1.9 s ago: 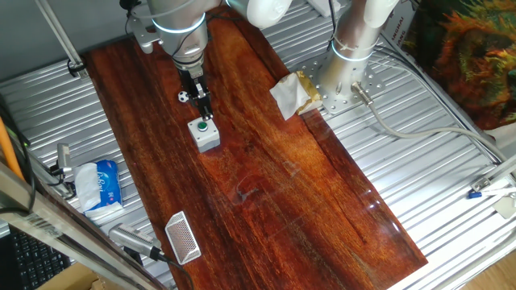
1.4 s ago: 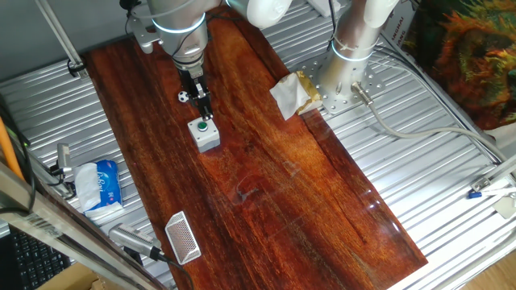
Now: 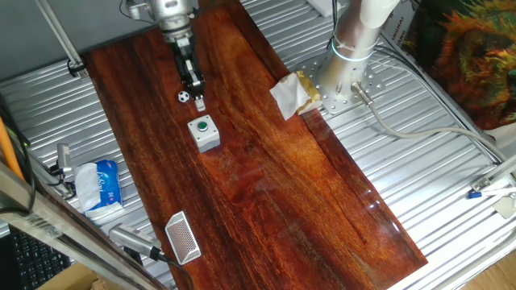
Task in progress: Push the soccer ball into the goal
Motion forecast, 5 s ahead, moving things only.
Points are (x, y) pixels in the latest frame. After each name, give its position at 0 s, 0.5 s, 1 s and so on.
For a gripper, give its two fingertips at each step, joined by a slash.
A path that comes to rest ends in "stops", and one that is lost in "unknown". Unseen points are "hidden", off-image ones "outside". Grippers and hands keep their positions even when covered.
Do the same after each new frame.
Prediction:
gripper: (201, 108)/(201, 108) (205, 108)/(205, 108) (206, 108)/(206, 108) (205, 109)/(205, 109) (206, 107)/(206, 107) (205, 103)/(205, 103) (192, 83)/(192, 83) (182, 71)/(182, 71) stops

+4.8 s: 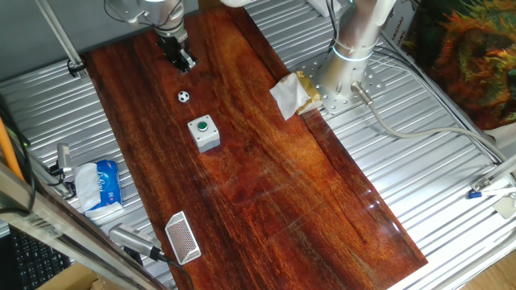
gripper: (182, 72)/(182, 72) (169, 64)/(169, 64) (173, 63)/(173, 63) (168, 77)/(168, 77) (160, 80)/(160, 80) stops

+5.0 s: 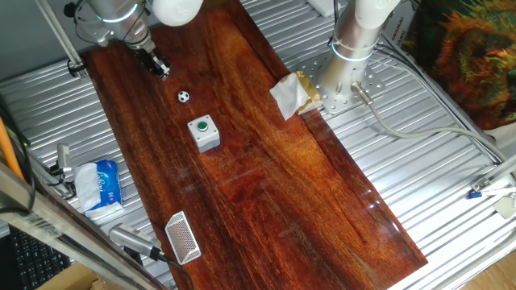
small soccer ball: (183, 97) (183, 97) (183, 97) (183, 97) (185, 97) (191, 96) stops
gripper: (163, 78)/(163, 78) (163, 79)/(163, 79) (163, 84)/(163, 84) (170, 92)/(170, 92) (177, 96)/(177, 96) (181, 100)/(181, 100) (182, 102)/(182, 102) (184, 98)/(184, 98) (184, 93)/(184, 93) stops

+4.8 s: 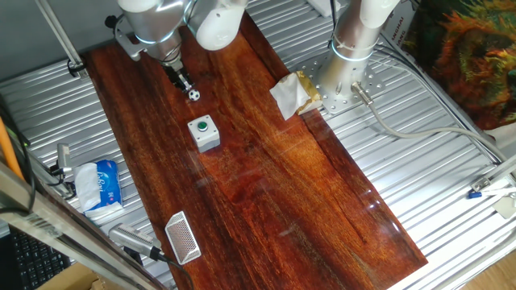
small soccer ball: (194, 95) (193, 95) (200, 93) (208, 90) (213, 89) stops
gripper: (184, 91)/(184, 91) (186, 92)/(186, 92) (189, 94)/(189, 94) (190, 94)/(190, 94) (189, 94)/(189, 94) (189, 95)/(189, 95) (189, 95)/(189, 95) (189, 95)/(189, 95) (189, 94)/(189, 94) (196, 88)/(196, 88) (202, 85)/(202, 85)

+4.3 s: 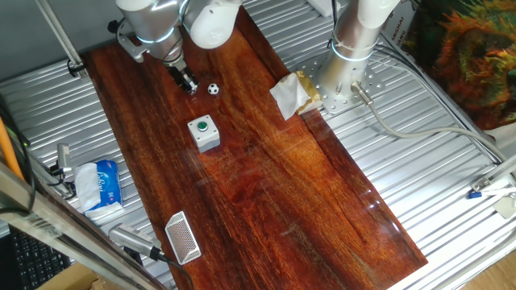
small soccer ball: (213, 89) (213, 89) (213, 89) (213, 89) (221, 97) (231, 108) (233, 120) (232, 124) stops
gripper: (191, 93)/(191, 93) (199, 86)/(199, 86) (206, 84)/(206, 84) (210, 84)/(210, 84) (213, 95)/(213, 95) (217, 105)/(217, 105) (219, 104)/(219, 104) (220, 103)/(220, 103) (222, 108)/(222, 108) (222, 112)/(222, 112) (220, 119)/(220, 119)

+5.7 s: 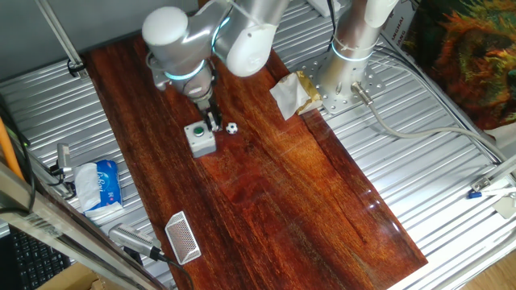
gripper: (219, 131)/(219, 131) (219, 133)/(219, 133) (218, 129)/(218, 129) (219, 113)/(219, 113) (221, 99)/(221, 99) stops

